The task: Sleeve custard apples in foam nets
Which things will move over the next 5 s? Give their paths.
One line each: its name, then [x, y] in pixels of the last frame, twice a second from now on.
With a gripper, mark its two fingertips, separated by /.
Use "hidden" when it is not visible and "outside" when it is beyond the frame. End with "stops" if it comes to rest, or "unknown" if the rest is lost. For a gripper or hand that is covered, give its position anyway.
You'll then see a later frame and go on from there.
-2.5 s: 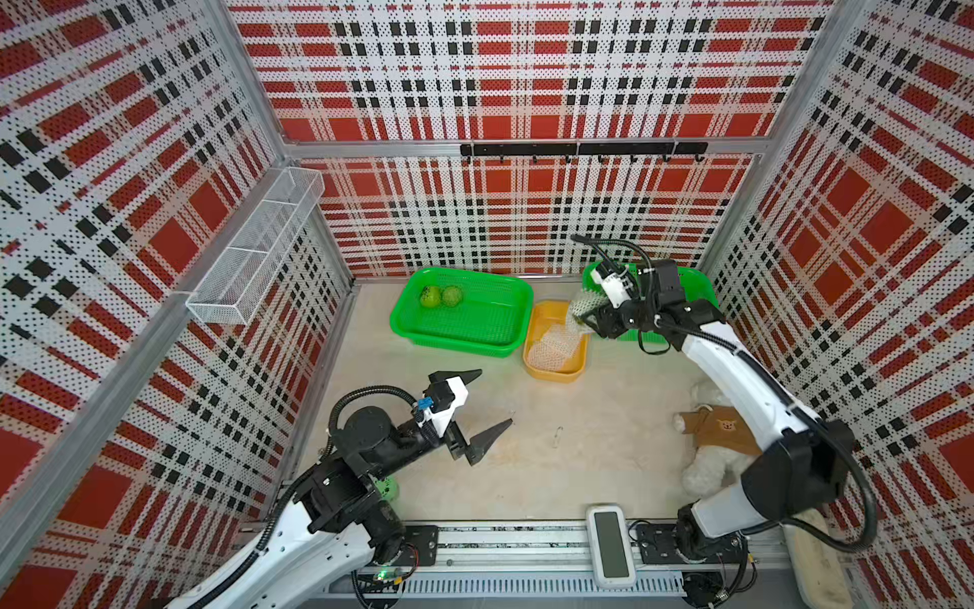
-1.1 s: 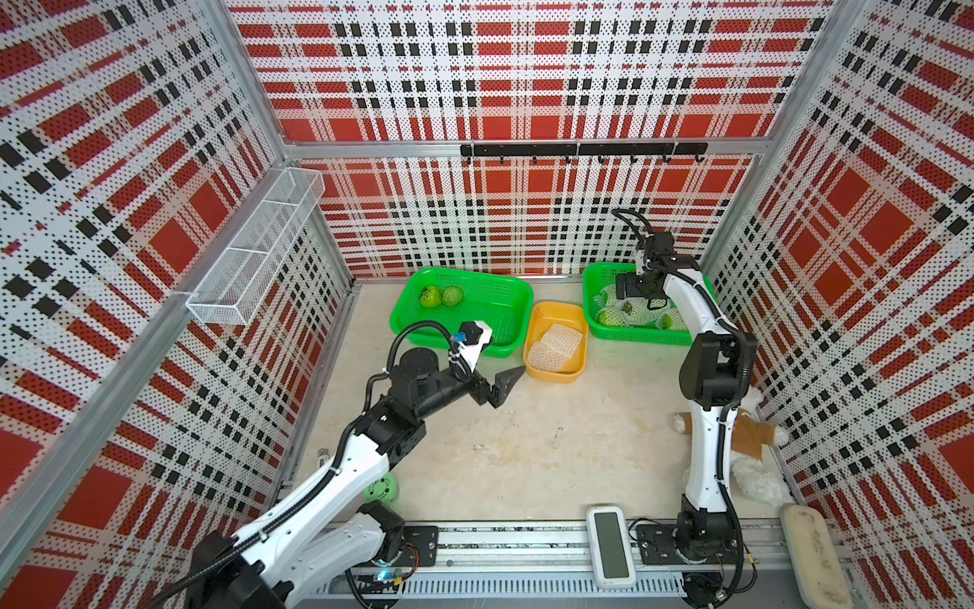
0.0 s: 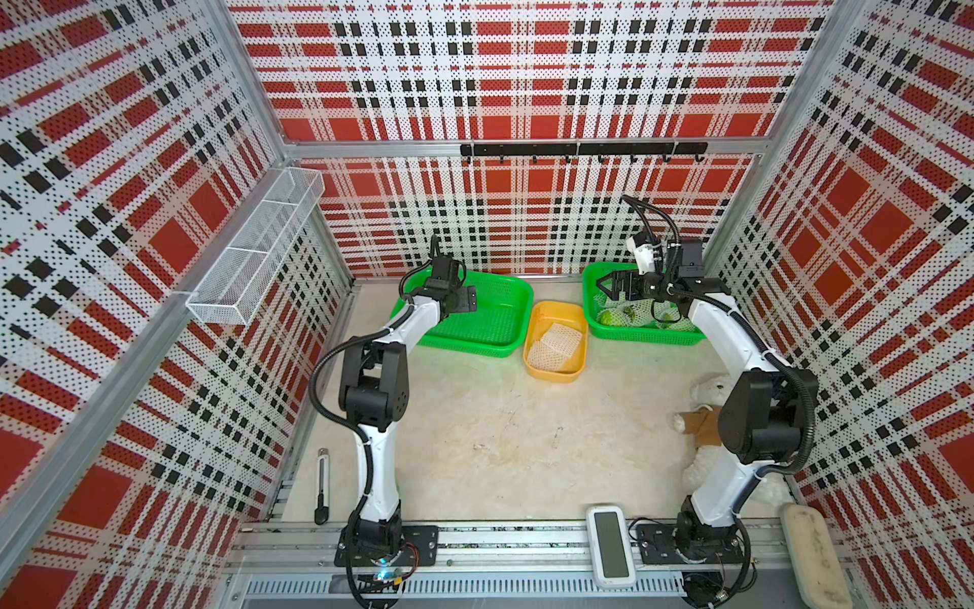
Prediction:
robot's left gripper: [439, 300]/[471, 298] [442, 286]/[471, 284] [441, 287]/[467, 285] [440, 289]/[464, 286] [446, 295]/[471, 290] [456, 297]/[474, 292] [464, 303]/[481, 299] [460, 339]/[481, 338] [475, 418]/[496, 422] [490, 445]/[510, 453] [496, 439]/[529, 454]
robot's right gripper: [596, 282]/[623, 280] [562, 328]/[588, 317] [555, 352]/[584, 344] [552, 347]/[580, 341] [551, 347]/[579, 341] [553, 349]/[582, 343] [542, 368]/[565, 362] [542, 344]/[558, 338] [542, 332]/[549, 329] [545, 332]/[546, 331] [549, 308]/[551, 307]

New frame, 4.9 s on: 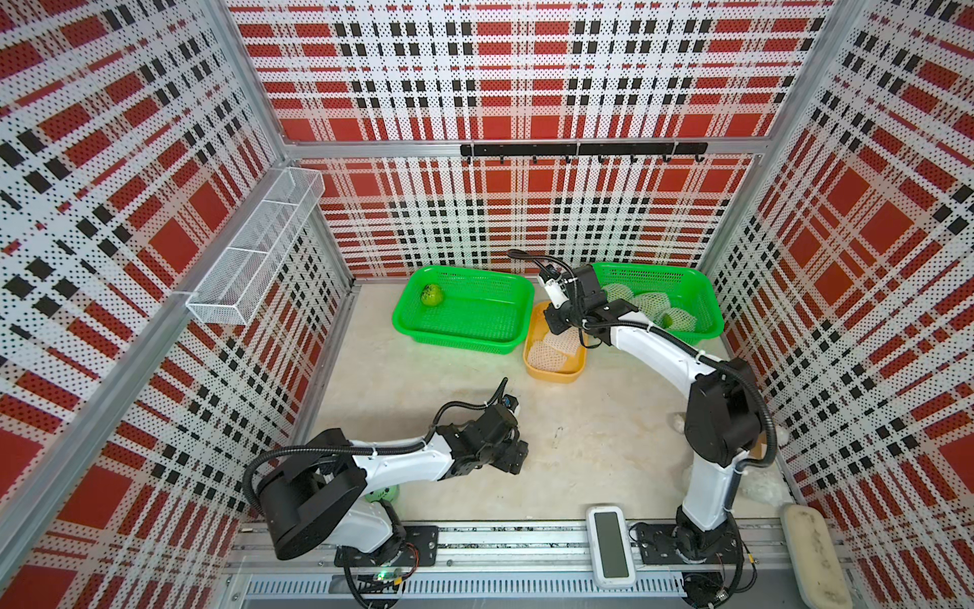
white foam net: [562, 340] [562, 341] [558, 338] [557, 322] [538, 331] [514, 350] [509, 345] [516, 353] [537, 390] [537, 427] [535, 428]
robot's left gripper: [497, 440]/[526, 453] [499, 413]/[533, 428] [477, 398]/[511, 410] [478, 399]/[512, 411] [484, 367]/[517, 379] [494, 352]/[510, 357] [495, 356]/[508, 360] [506, 360]/[507, 361] [535, 394]/[535, 396] [523, 431]/[523, 433] [516, 426]/[516, 428]
robot's right gripper: [549, 310]/[551, 309] [541, 330]/[554, 322] [547, 336]/[555, 330] [551, 325]/[553, 324] [535, 325]/[537, 324] [504, 350]/[506, 348] [503, 345]/[505, 343] [502, 348]/[512, 337] [556, 359]/[554, 339] [560, 406]/[544, 382] [547, 416]/[537, 402]

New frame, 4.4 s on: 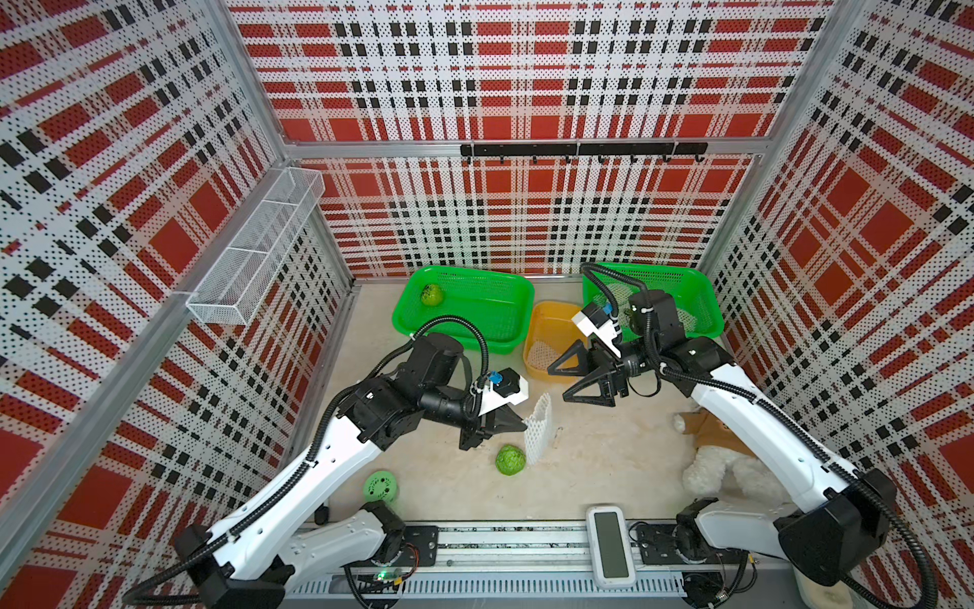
white foam net: [537, 426] [535, 427] [531, 406] [526, 347] [528, 308] [531, 304] [531, 304] [530, 306] [524, 307] [522, 306] [515, 356]
robot's left gripper: [525, 427]/[525, 429] [518, 431]/[518, 432] [511, 397]/[513, 418] [477, 346]/[500, 367] [511, 344]/[512, 346] [518, 326]/[519, 328] [533, 345]/[534, 346] [527, 335]/[528, 336] [517, 324]/[517, 325] [511, 304]/[524, 331] [480, 359]/[503, 375]
robot's right gripper: [564, 397]/[549, 373] [550, 418]/[535, 397] [541, 401]/[539, 396] [535, 328]/[536, 327] [547, 294]/[548, 294] [550, 296]/[550, 296] [551, 293]/[551, 294] [548, 295]/[548, 296] [545, 298]/[545, 298] [542, 298]/[542, 298] [538, 327]/[539, 326]

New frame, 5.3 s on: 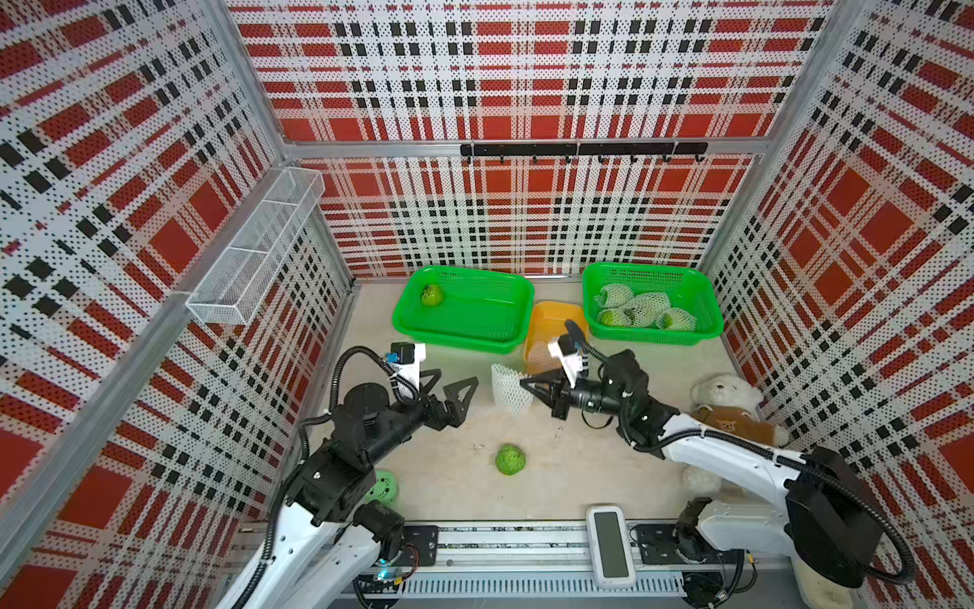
white foam net: [511, 387] [501, 443] [504, 455] [509, 457] [510, 461] [510, 463] [510, 462] [510, 462] [509, 461] stops
robot's left gripper: [441, 371]/[476, 380] [433, 386]/[470, 393] [445, 394]/[481, 401] [462, 414]/[495, 425] [477, 437]/[509, 457] [469, 429]/[502, 447] [468, 433]/[502, 448] [467, 436]/[501, 449] [482, 444]/[512, 464] [487, 460]/[516, 483] [493, 447]/[518, 467]
robot's right gripper: [521, 382]/[521, 381] [507, 433]/[507, 431] [509, 448]/[510, 446] [512, 449]/[512, 448] [514, 462]/[519, 449] [511, 474]/[520, 445] [519, 469]/[529, 439] [526, 473]/[536, 442] [529, 467]/[543, 430] [544, 431]/[564, 403] [543, 436]/[561, 408]

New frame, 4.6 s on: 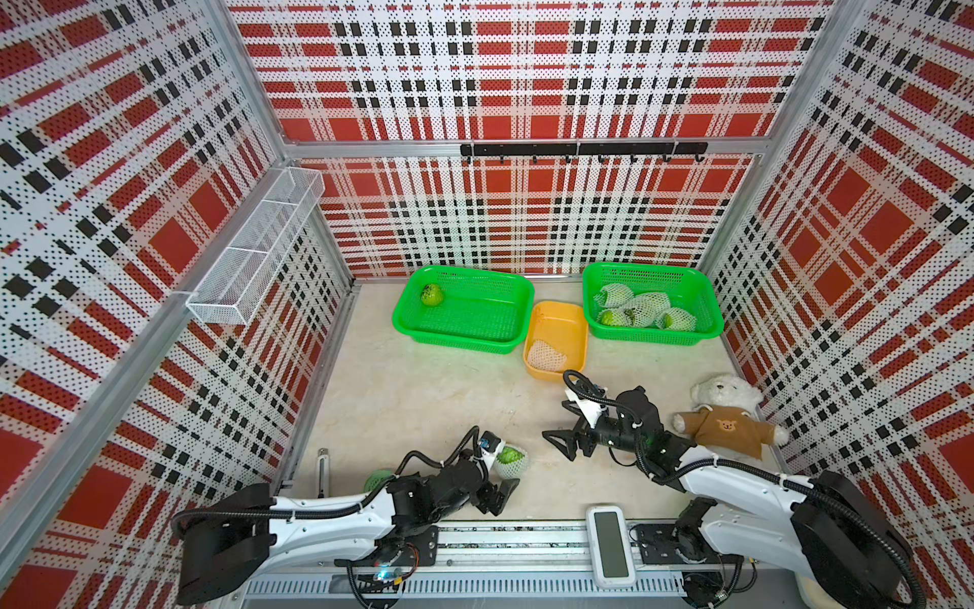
green custard apple: [510, 457] [515, 451] [520, 444] [509, 417] [505, 391] [511, 396] [514, 406] [513, 410] [504, 396] [514, 404] [517, 406]
white foam net: [510, 460] [515, 453] [520, 446] [509, 416] [505, 390] [511, 395] [514, 406] [513, 410] [504, 396] [514, 404] [517, 405]
robot's left gripper: [490, 458]/[517, 481] [496, 445]/[520, 466] [510, 442]/[529, 461] [507, 428]/[523, 440] [500, 385]/[512, 389] [506, 400]/[517, 402] [515, 409]/[527, 416] [512, 416]/[524, 423] [501, 396]/[512, 401] [511, 406]/[521, 413] [511, 406]/[524, 417]
robot's right gripper: [544, 433]/[562, 405] [543, 436]/[561, 408] [545, 435]/[562, 407] [545, 433]/[559, 399] [538, 427]/[551, 383] [521, 418]/[534, 371] [517, 431]/[523, 382] [518, 427]/[521, 377] [520, 432]/[522, 383] [515, 427]/[519, 378] [516, 425]/[517, 395]

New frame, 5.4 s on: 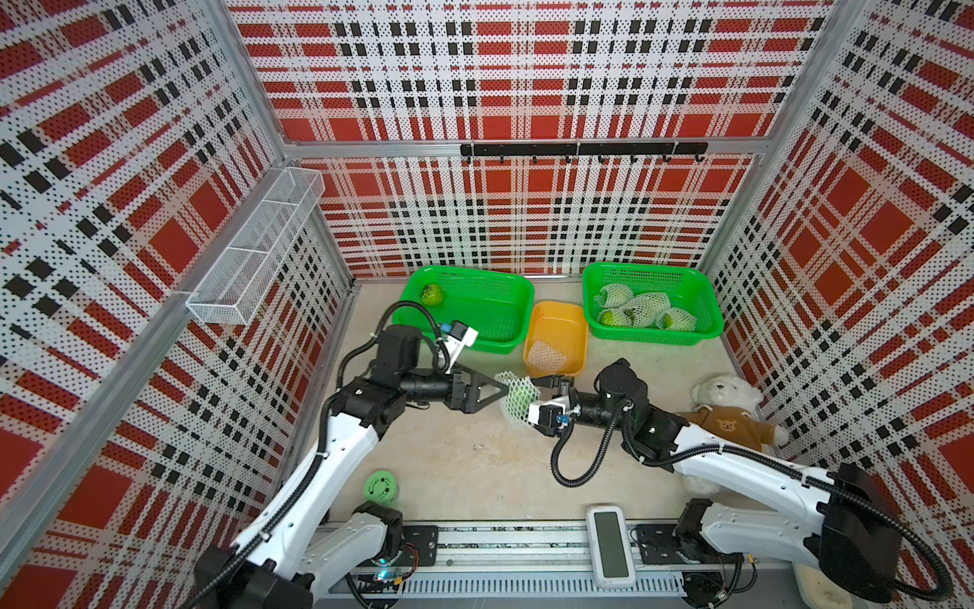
green custard apple: [521, 399] [565, 306] [627, 289] [624, 294] [627, 294] [629, 294] [629, 294] hidden hidden [632, 292] [632, 292]
white foam net: [519, 397] [565, 304] [626, 289] [624, 294] [627, 294] [629, 294] [629, 294] hidden hidden [632, 292] [632, 292]
robot's left gripper: [488, 380]/[507, 391] [456, 356]/[473, 358] [463, 354]/[481, 354] [467, 349]/[486, 347] [455, 304]/[482, 295] [445, 296]/[476, 288] [432, 289]/[464, 287] [419, 290]/[450, 290] [429, 297]/[456, 299] [439, 294]/[459, 294] [444, 288]/[464, 288]
robot's right gripper: [516, 413]/[518, 382] [555, 312]/[574, 295] [620, 286]/[643, 287] [616, 292]/[645, 294] [617, 285]/[652, 286] [619, 274]/[656, 274] [596, 264]/[626, 262] [541, 316]/[564, 305] [535, 337]/[558, 326] [535, 348]/[562, 344] [541, 343]/[559, 337]

